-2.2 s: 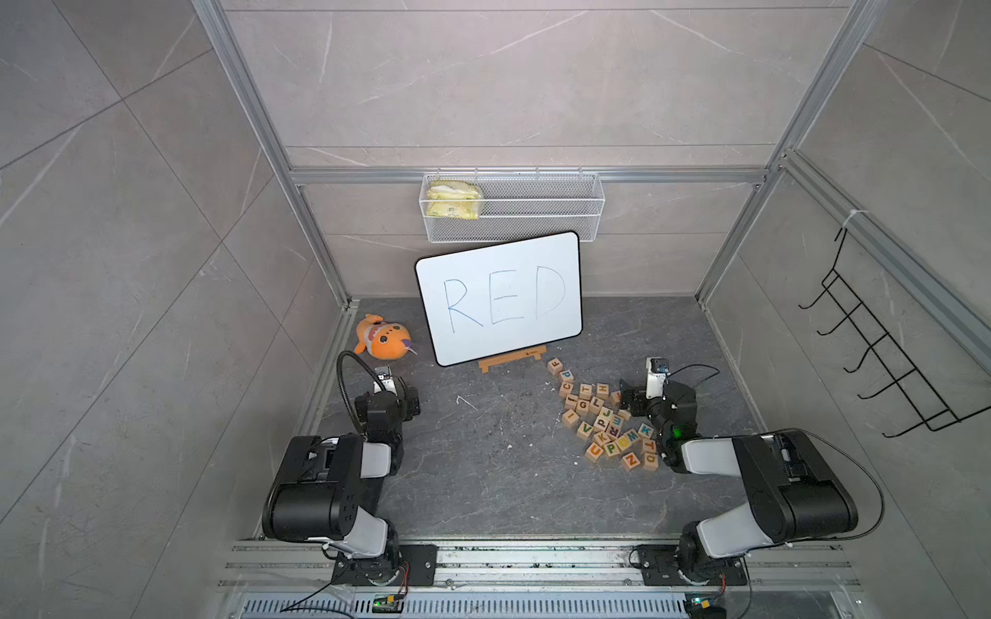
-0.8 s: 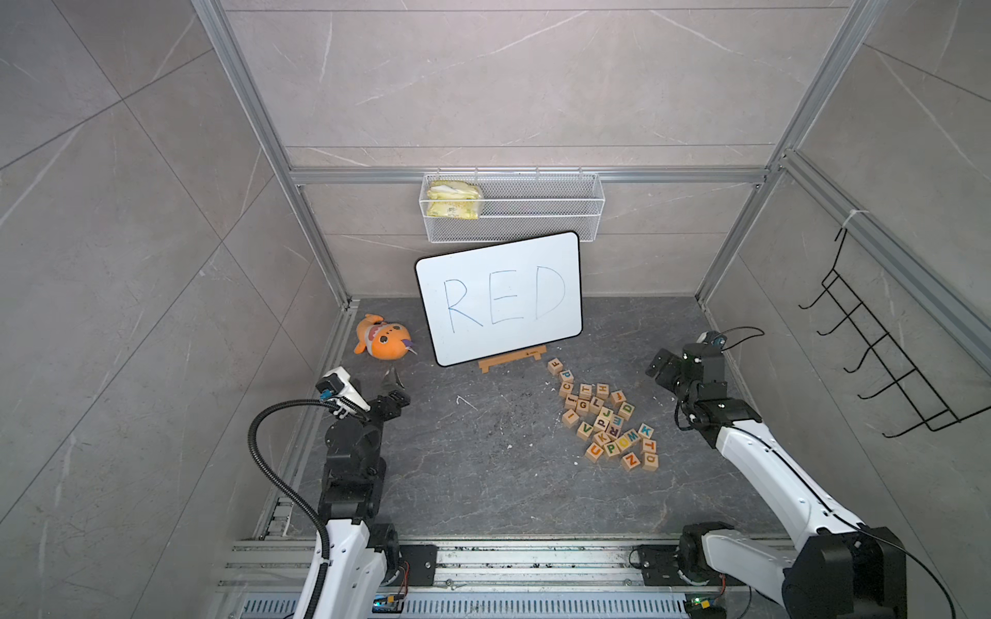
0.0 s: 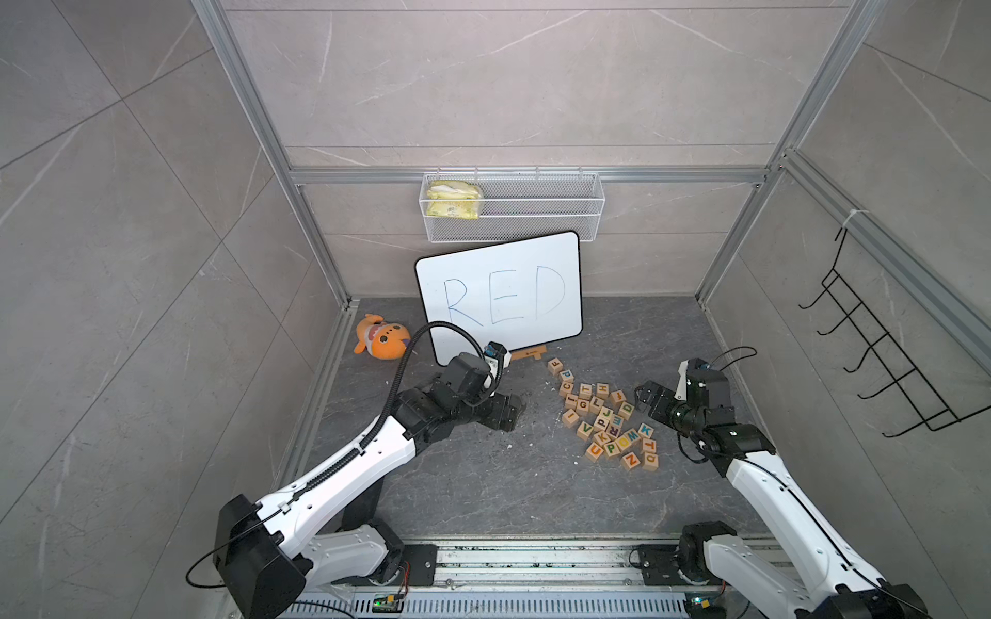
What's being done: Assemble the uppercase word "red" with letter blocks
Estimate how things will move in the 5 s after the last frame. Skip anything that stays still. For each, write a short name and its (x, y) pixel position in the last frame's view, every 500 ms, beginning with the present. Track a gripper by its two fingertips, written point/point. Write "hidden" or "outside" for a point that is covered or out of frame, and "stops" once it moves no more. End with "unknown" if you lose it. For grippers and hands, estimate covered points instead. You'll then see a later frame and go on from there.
robot's left gripper: (492, 393)/(525, 406) (485, 410)/(518, 427) (491, 416)/(523, 432) (489, 414)/(522, 430) (487, 413)/(520, 429) (485, 415)/(519, 430) (484, 415)/(518, 431) (483, 416)/(518, 431) (483, 416)/(518, 431) (482, 415)/(517, 430) (495, 409)/(528, 426)
robot's right gripper: (636, 391)/(671, 408) (634, 400)/(669, 417) (638, 403)/(669, 419) (621, 408)/(646, 416) (604, 412)/(627, 414) (601, 411)/(623, 412) (605, 409)/(627, 410) (612, 407)/(635, 409) (611, 407)/(634, 409) stops

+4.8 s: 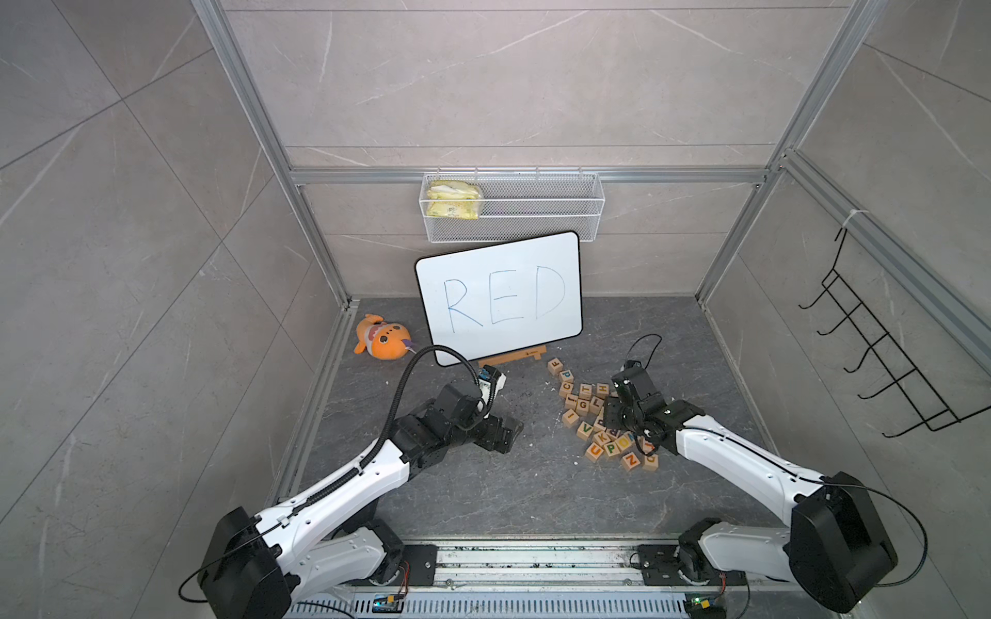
robot's left gripper: (488, 412)/(522, 427) (498, 401)/(529, 425) (498, 406)/(528, 431) (496, 404)/(528, 427) (493, 406)/(525, 429) (493, 406)/(525, 429) (491, 406)/(524, 428) (491, 405)/(524, 427) (490, 405)/(523, 427) (464, 384)/(501, 403) (432, 372)/(473, 384)
robot's right gripper: (605, 409)/(628, 411) (610, 405)/(630, 407) (612, 406)/(630, 408) (617, 426)/(631, 430) (607, 426)/(621, 430) (606, 424)/(620, 429) (608, 425)/(621, 430) (606, 428)/(623, 433) (609, 431)/(621, 433) (575, 395)/(586, 392) (535, 448)/(532, 435)

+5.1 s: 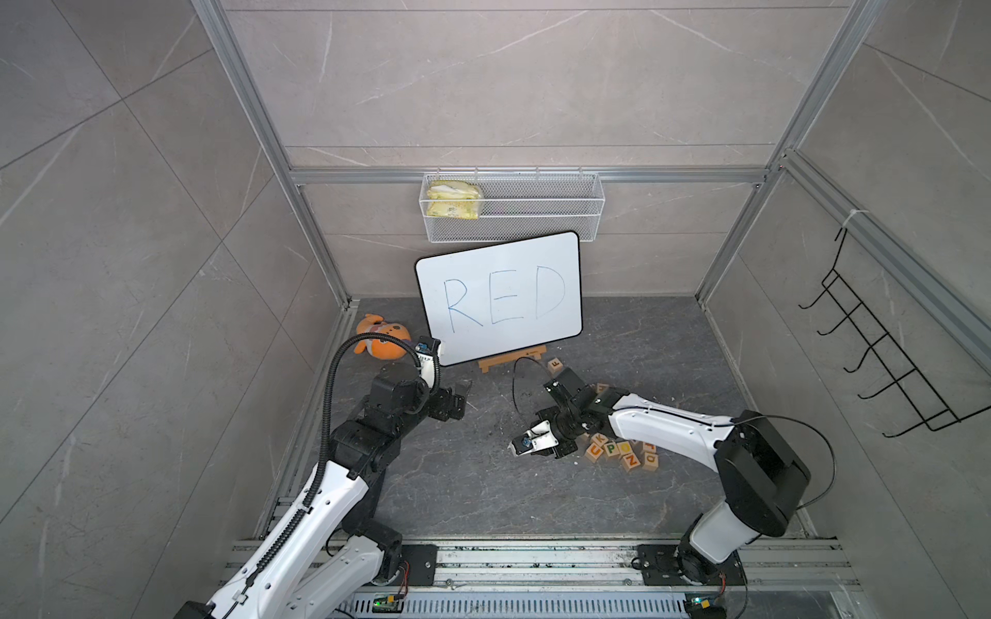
robot's left gripper: (430, 371)/(471, 383) (432, 374)/(471, 386) (431, 374)/(471, 385) (431, 374)/(471, 385) (432, 376)/(472, 385) (432, 392)/(471, 399) stops
robot's right gripper: (532, 452)/(527, 440) (510, 463)/(502, 454) (508, 466)/(493, 447) (510, 464)/(498, 441) (519, 456)/(520, 455) (511, 470)/(512, 470) (503, 453)/(504, 453) (497, 448)/(497, 448) stops

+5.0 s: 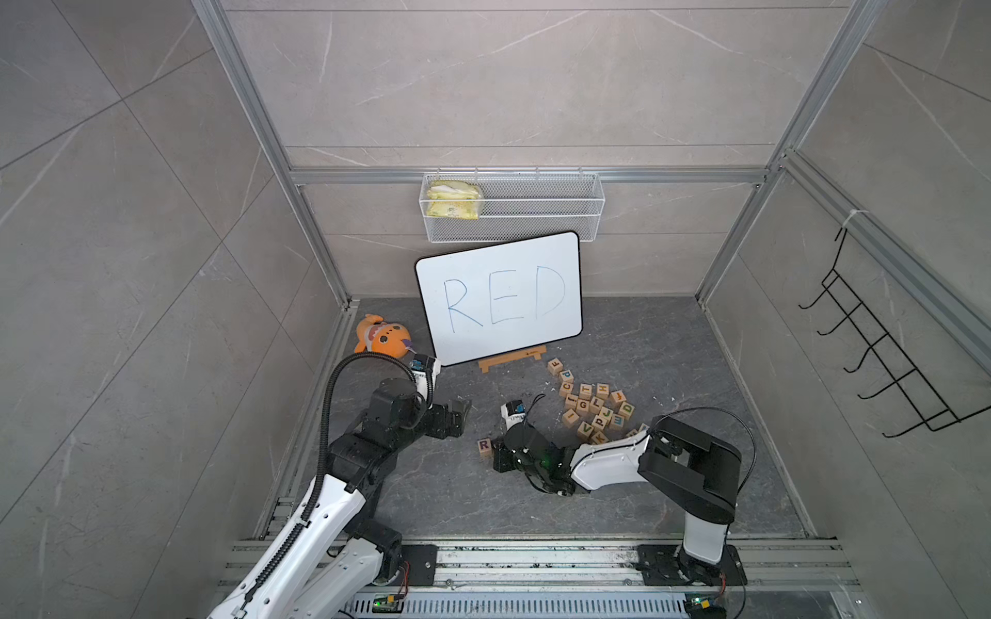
robot's left gripper: (431, 396)/(470, 403) (431, 396)/(470, 403) (432, 396)/(470, 403) (448, 403)/(483, 411) (464, 409)/(496, 420) stops
robot's right gripper: (492, 443)/(493, 443) (490, 447)/(491, 446) (502, 441)/(503, 441) (582, 405)/(603, 406) (625, 409)/(645, 414) (615, 414)/(632, 418) (613, 417)/(628, 420) (611, 418)/(627, 421) (614, 418)/(630, 422) (616, 421)/(628, 424) (620, 407)/(632, 408)

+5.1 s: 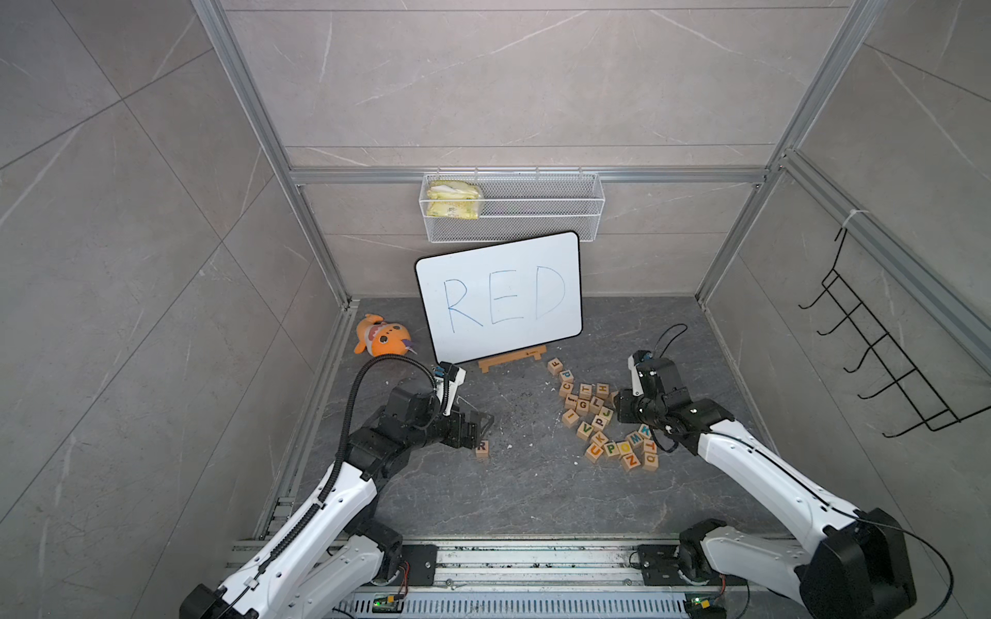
robot's left gripper: (459, 410)/(492, 419) (446, 399)/(482, 409) (439, 396)/(476, 406) (439, 396)/(476, 406) (438, 396)/(476, 406) (432, 393)/(471, 403) (427, 392)/(467, 401) (428, 392)/(468, 401) (434, 400)/(472, 410) (431, 402)/(470, 413) (423, 399)/(463, 410)
robot's right gripper: (616, 400)/(627, 401) (556, 429)/(556, 416) (543, 464)/(536, 453) (528, 468)/(521, 458) (524, 467)/(509, 443) (530, 463)/(527, 418) (546, 425)/(580, 408) (509, 462)/(539, 448) (510, 461)/(530, 451) (516, 458)/(526, 452) (511, 459)/(515, 448)

